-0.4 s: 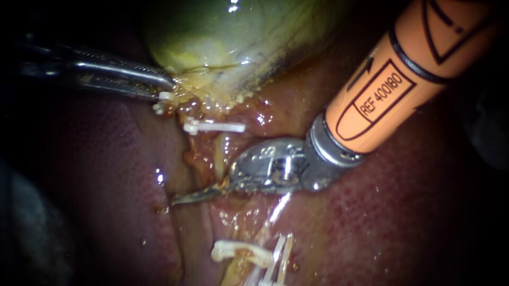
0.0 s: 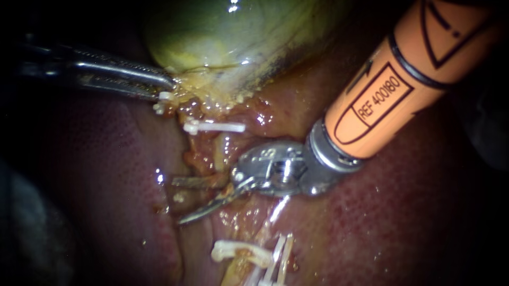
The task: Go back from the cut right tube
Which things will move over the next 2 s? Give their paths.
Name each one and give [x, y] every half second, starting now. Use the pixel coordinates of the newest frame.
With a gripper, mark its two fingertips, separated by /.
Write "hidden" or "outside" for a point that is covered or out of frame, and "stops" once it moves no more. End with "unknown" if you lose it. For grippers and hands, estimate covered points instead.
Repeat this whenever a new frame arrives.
left gripper: [177, 83]/[169, 98] [177, 82]/[169, 98] [174, 81]/[167, 97] [174, 81]/[167, 97] [198, 97]/[191, 113]
right gripper: [171, 182]/[178, 222] [196, 190]/[200, 233] [273, 156]/[278, 206] [320, 130]/[320, 181] [321, 132]/[320, 183]

